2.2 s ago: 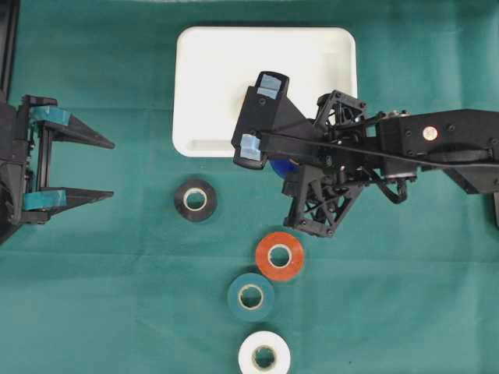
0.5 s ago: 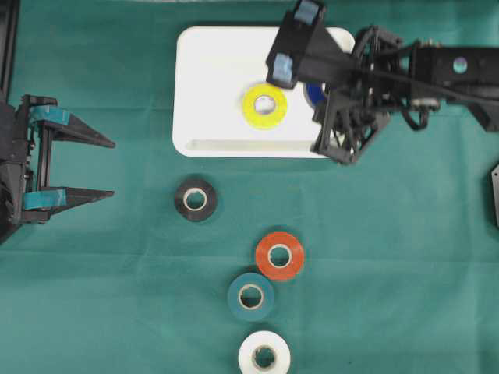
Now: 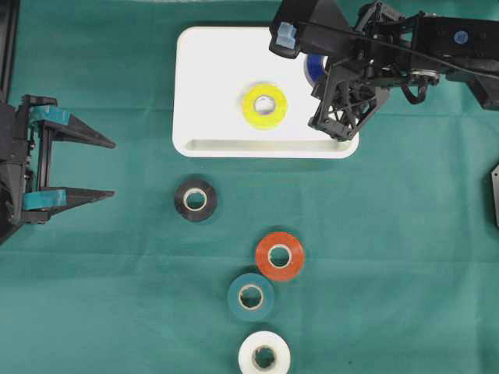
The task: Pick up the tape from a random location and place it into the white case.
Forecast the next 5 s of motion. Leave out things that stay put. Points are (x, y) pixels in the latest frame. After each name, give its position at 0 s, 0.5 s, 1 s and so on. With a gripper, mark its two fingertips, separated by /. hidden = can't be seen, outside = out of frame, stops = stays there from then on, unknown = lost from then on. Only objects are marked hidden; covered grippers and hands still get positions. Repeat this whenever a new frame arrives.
blue tape roll: (331, 68) (331, 68) (331, 76) (323, 97) (317, 111) stops
right gripper: (331, 72)/(327, 87) (331, 72)/(327, 87) (331, 80)/(326, 94) (321, 102)/(316, 115) (314, 115)/(310, 129) (315, 101)/(307, 123) (317, 76)/(303, 113) (324, 43)/(307, 92) (323, 64)/(307, 114) (322, 114)/(315, 167) (365, 114)/(361, 170)

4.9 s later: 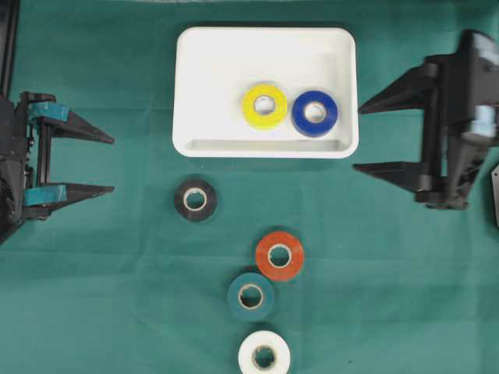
left gripper: (115, 141)/(115, 189) (114, 140)/(114, 188) (114, 140)/(114, 188) (115, 142)/(114, 189) (109, 203)/(94, 253) (117, 211)/(100, 262) (160, 228)/(144, 279) (223, 248)/(207, 300) (243, 254)/(228, 306) (244, 250)/(230, 303) (252, 248)/(237, 304)
right gripper: (358, 111)/(352, 166) (395, 131)/(396, 185) (403, 160)/(408, 209) (402, 161)/(407, 210) (402, 161)/(407, 210) (401, 160)/(407, 209) (401, 160)/(406, 209) (401, 160)/(406, 209) (400, 159)/(406, 208) stops

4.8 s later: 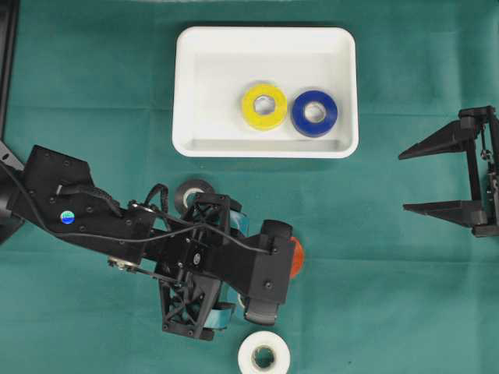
teal tape roll: (250, 297) (250, 297) (250, 297) (250, 297) (250, 297) (250, 297) (250, 297) (248, 297) (244, 297) (241, 297) (229, 295)
left gripper: (252, 249)/(237, 304) (252, 248)/(238, 303) (254, 247)/(240, 304) (261, 249)/(248, 305) (263, 250)/(250, 302) (263, 251)/(251, 300) (263, 252)/(251, 299) (258, 261)/(249, 296) (248, 279)/(244, 292) (245, 278)/(241, 292) (235, 274)/(231, 289)
right gripper: (398, 157)/(403, 206) (395, 158)/(401, 207) (394, 158)/(399, 207) (393, 158)/(399, 207) (392, 159)/(397, 208) (391, 160)/(396, 209) stops

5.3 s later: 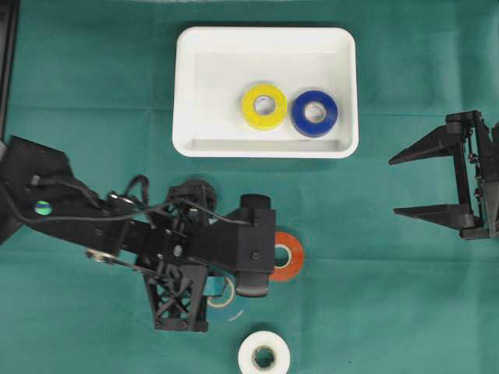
teal tape roll: (220, 292) (212, 291) (212, 291) (212, 291) (217, 278) (224, 183) (223, 116) (216, 88) (216, 87) (216, 87) (217, 98)
left gripper: (227, 270)/(223, 286) (219, 267)/(215, 284) (219, 267)/(215, 284) (219, 267)/(215, 284) (223, 253)/(220, 270) (222, 158)/(225, 175) (219, 92)/(223, 107) (213, 64)/(218, 80) (213, 63)/(218, 79) (213, 63)/(218, 79) (213, 77)/(218, 91)

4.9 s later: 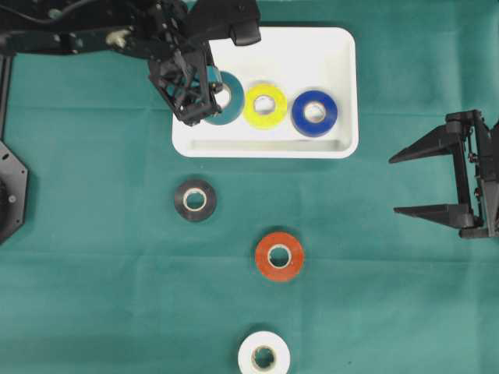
teal tape roll: (218, 97) (211, 107) (213, 108) (215, 113) (215, 115) (215, 115) hidden (215, 115) stops
left gripper: (214, 76)/(218, 90) (209, 87)/(213, 100) (210, 88)/(214, 101) (207, 73)/(219, 110) (201, 54)/(215, 102) (214, 89)/(222, 142) (232, 126)/(234, 183) (235, 136)/(233, 190) (218, 141)/(211, 198) (187, 155)/(179, 213) (156, 157)/(147, 215)
right gripper: (388, 161)/(393, 210) (388, 161)/(392, 210) (388, 162)/(392, 210) (387, 163)/(392, 210) (386, 162)/(391, 210) (385, 160)/(390, 209) (383, 158)/(388, 208) (379, 151)/(383, 202) (376, 140)/(381, 196) (387, 133)/(392, 191) (392, 135)/(397, 191)

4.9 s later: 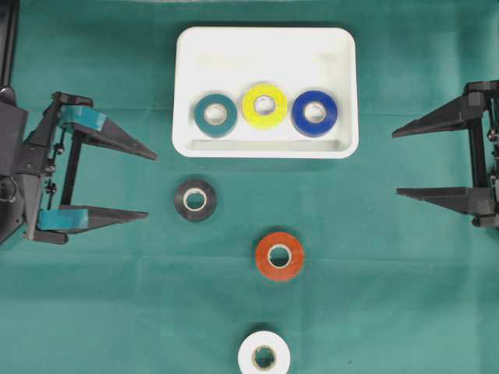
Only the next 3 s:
left gripper: (157, 157)/(149, 215) (140, 157)/(131, 213) stops

